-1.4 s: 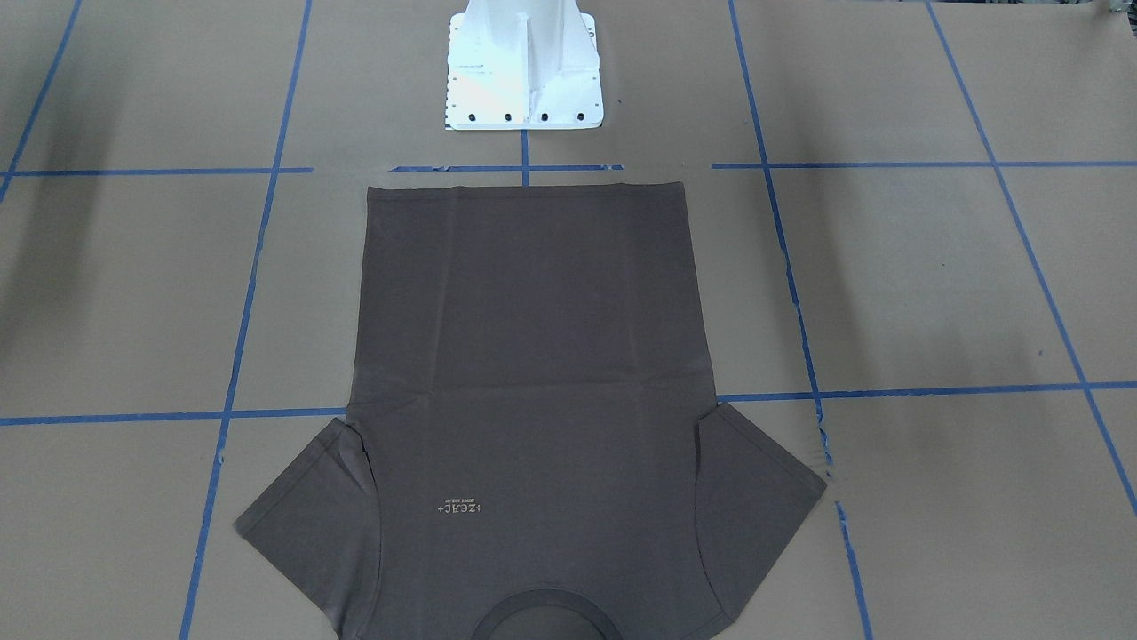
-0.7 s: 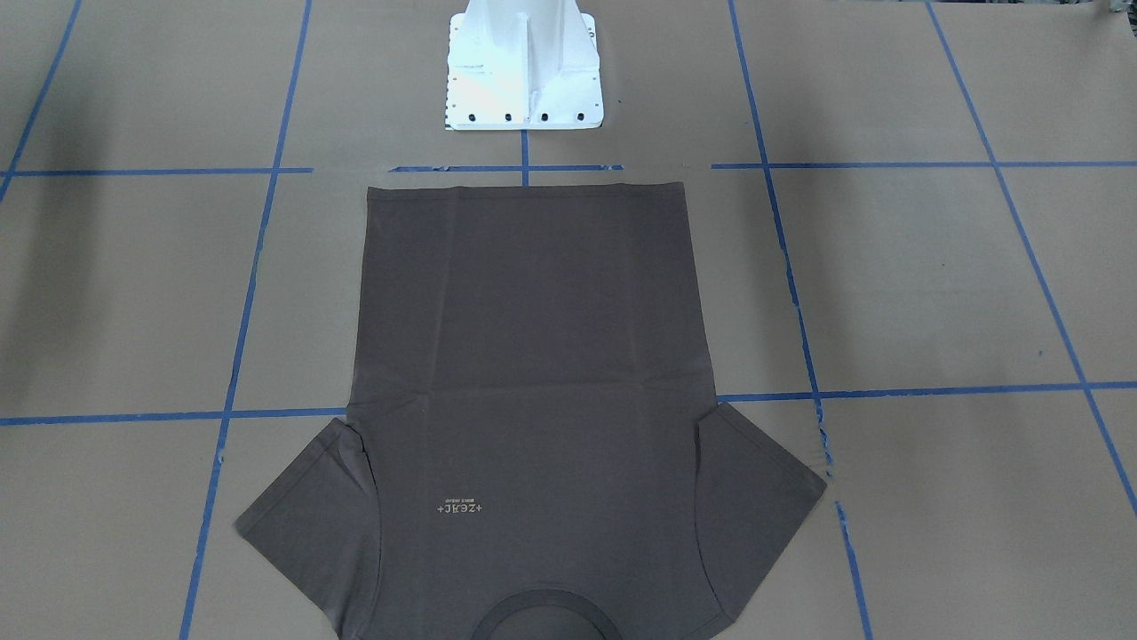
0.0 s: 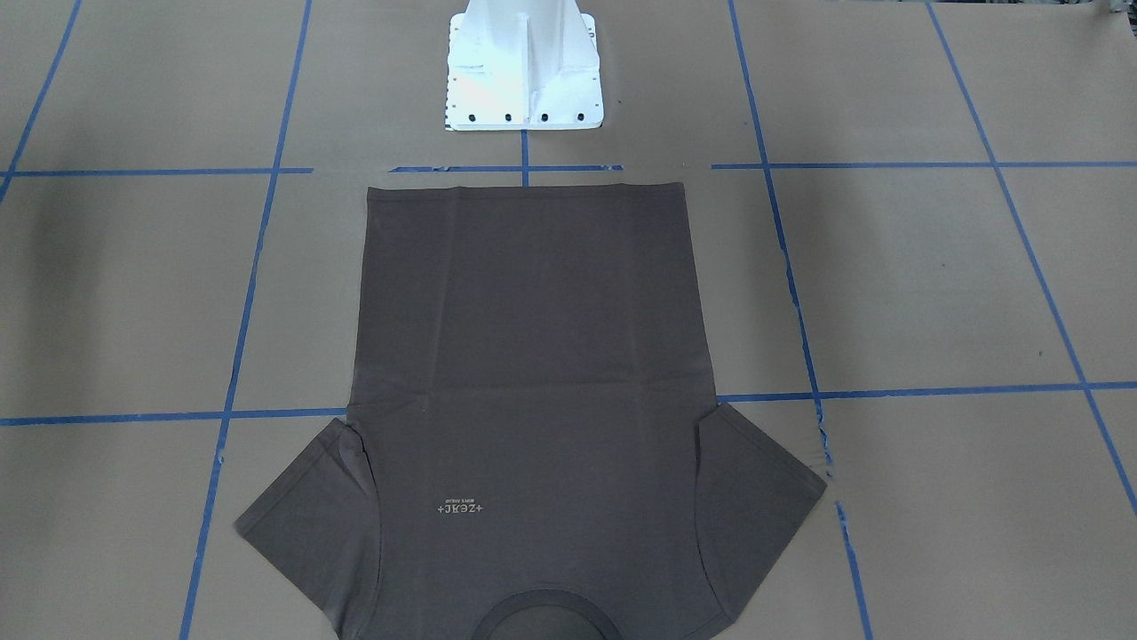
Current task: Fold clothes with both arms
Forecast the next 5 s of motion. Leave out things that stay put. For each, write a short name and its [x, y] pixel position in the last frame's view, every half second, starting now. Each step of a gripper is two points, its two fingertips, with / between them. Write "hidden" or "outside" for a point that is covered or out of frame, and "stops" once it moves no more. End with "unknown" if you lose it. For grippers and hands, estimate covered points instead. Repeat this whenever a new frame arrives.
robot's right gripper: outside outside [195, 461]/[125, 472] [252, 495]/[204, 501] [274, 512]/[229, 518] [270, 517]/[226, 522] [269, 519]/[226, 524] [268, 524]/[233, 528] [258, 528]/[256, 528] [313, 519]/[311, 519] [394, 506]/[392, 506]

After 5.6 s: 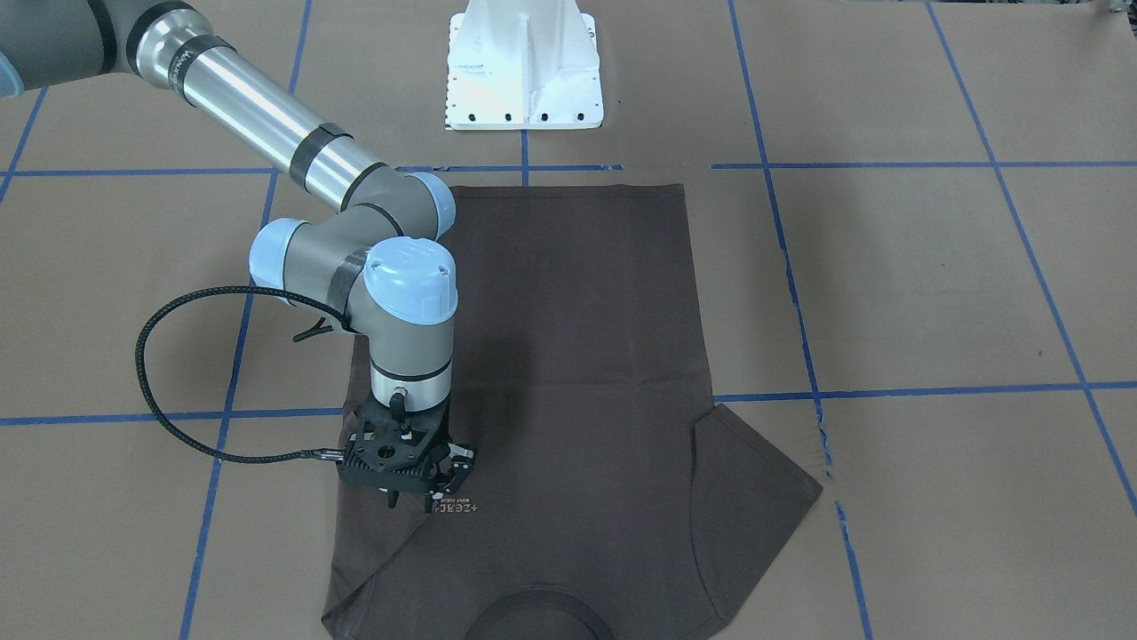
robot's left gripper: outside outside [1112, 357]/[1032, 325] [931, 424]/[871, 412] [850, 465]/[808, 464] [839, 489]/[798, 489] [830, 487]/[791, 487] [829, 486]/[791, 486] [826, 487]/[793, 488] [807, 490]/[804, 490] [779, 497]/[778, 497]
robot's right gripper: [425, 507]/[401, 504] [434, 492]/[352, 489] [241, 435]/[142, 448] [60, 385]/outside [33, 377]/outside stops

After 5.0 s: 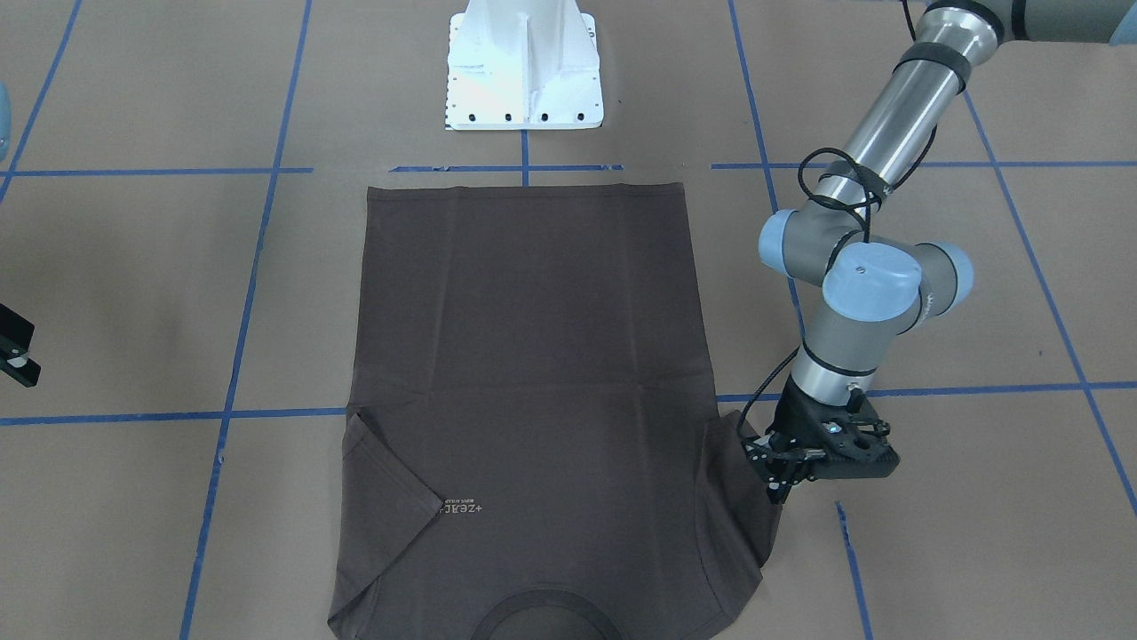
robot's left gripper: [774, 497]/[773, 497] [689, 488]/[688, 488] [677, 482]/[676, 482] [699, 468]/[649, 465] [713, 381]/[646, 367] [705, 273]/[646, 259] [703, 206]/[653, 200] [682, 188]/[649, 187] [682, 187]/[654, 187] stops
robot's right gripper: [32, 379]/outside [32, 381]/outside [33, 381]/outside [69, 375]/outside [225, 296]/[144, 303] [353, 189]/[287, 191] [387, 144]/[327, 144] [376, 139]/[319, 143] stops

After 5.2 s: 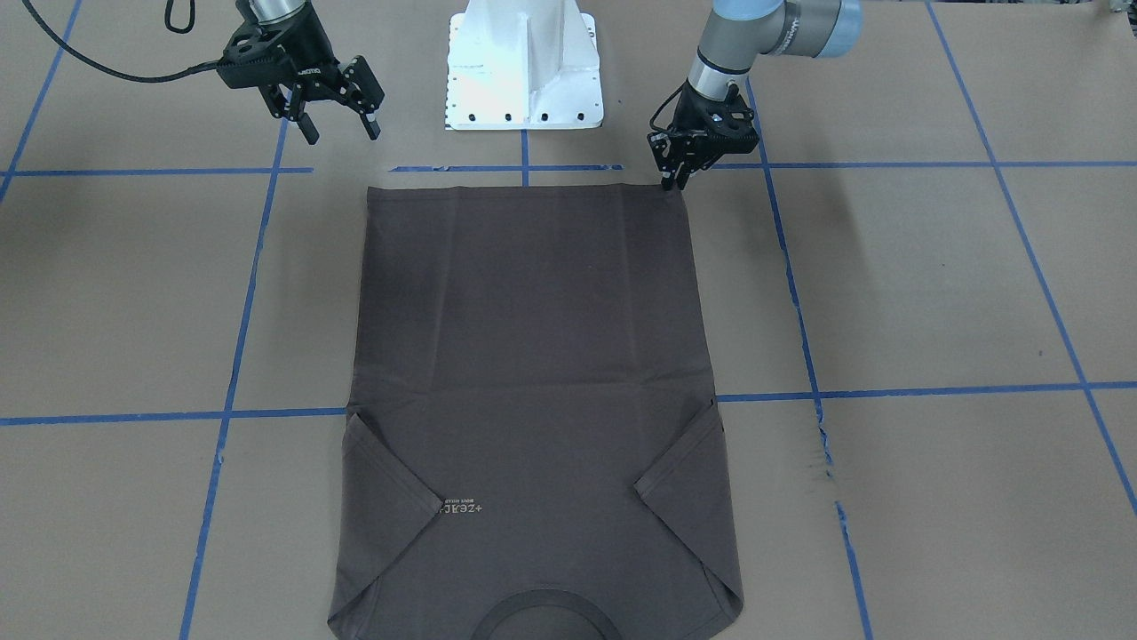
dark brown T-shirt: [535, 423] [535, 423] [535, 423] [535, 423] [535, 423] [535, 423] [534, 416] [532, 362] [530, 308] [531, 278] [535, 301]
robot's left gripper: [676, 189]/[664, 189] [668, 188]/[668, 188] [664, 188]/[663, 188] [663, 191]/[663, 191] [663, 191]/[663, 191] [663, 190]/[663, 190] [663, 190]/[663, 190] [662, 187]/[661, 187] [666, 95]/[665, 95] [680, 13]/[680, 13] [681, 142]/[680, 142]
robot's right gripper: [374, 139]/[318, 144] [371, 149]/[317, 152] [363, 189]/[328, 186] [373, 194]/[346, 191] [376, 196]/[350, 194] [384, 196]/[363, 194] [387, 197]/[374, 196] [381, 196]/[380, 196] [369, 111]/[368, 111] [350, 38]/[349, 38] [356, 127]/[355, 127]

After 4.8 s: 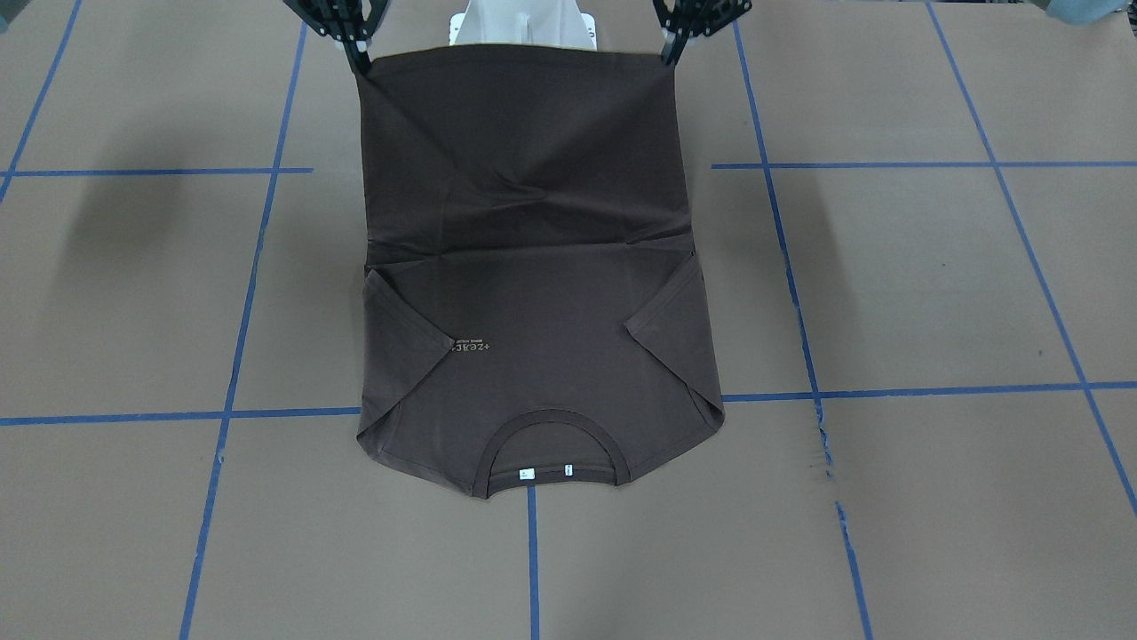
dark brown T-shirt: [533, 270] [538, 332] [539, 354] [540, 366] [539, 367] [538, 368] [538, 368] [538, 368] [538, 368] [538, 368] [549, 372]
robot's left gripper: [668, 69]/[668, 69] [708, 206]/[707, 206] [735, 334]/[734, 334] [734, 410]/[733, 410] [734, 419]/[734, 419] [749, 412]/[708, 405] [772, 335]/[708, 319] [721, 279]/[696, 275] [701, 265]/[679, 261] stops
robot's right gripper: [362, 75]/[361, 75] [345, 193]/[344, 193] [354, 342]/[353, 342] [358, 418]/[357, 417] [350, 429]/[349, 429] [362, 431]/[324, 423] [358, 416]/[285, 407] stops

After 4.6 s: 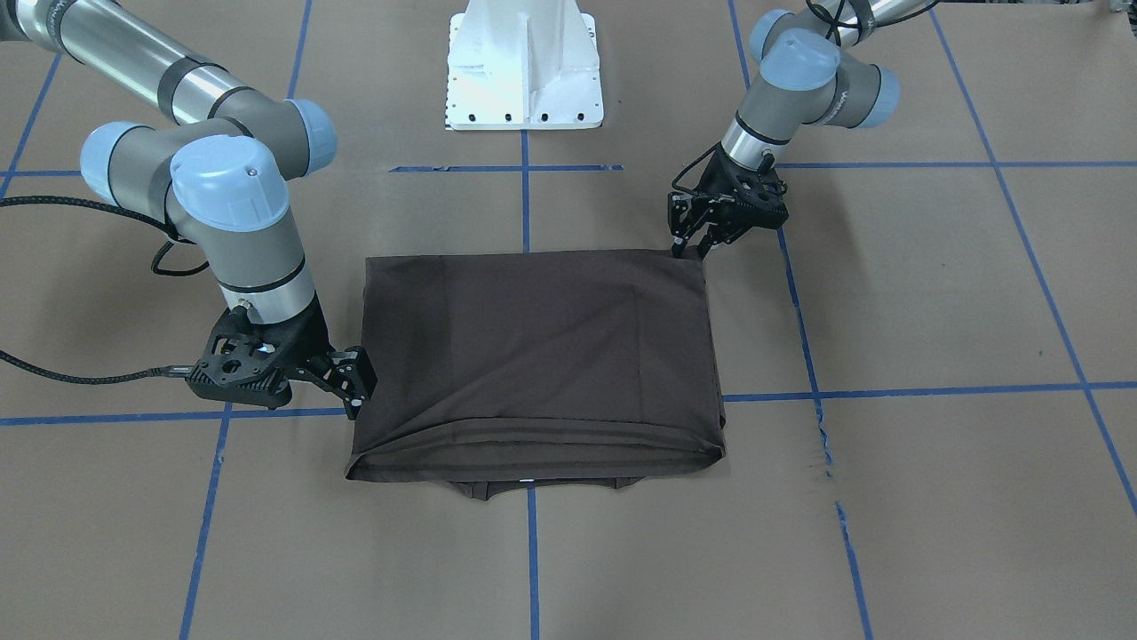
dark brown T-shirt: [538, 368] [553, 373] [567, 378] [600, 411] [623, 438] [637, 454] stops
robot's left gripper: [695, 259]/[674, 256] [691, 260]/[685, 259] [720, 280]/[719, 280] [809, 407]/[807, 407] [820, 533]/[819, 533] [843, 552]/[810, 548] [871, 519]/[796, 502] [866, 498]/[791, 480] stops
robot's right gripper: [353, 414]/[280, 405] [351, 411]/[278, 403] [351, 410]/[278, 402] [353, 409]/[280, 401] [360, 403]/[286, 396] [385, 389]/[313, 385] [459, 404]/[391, 400] [502, 417]/[455, 414] [510, 416]/[470, 413] [510, 411]/[473, 408] [507, 410]/[483, 408]

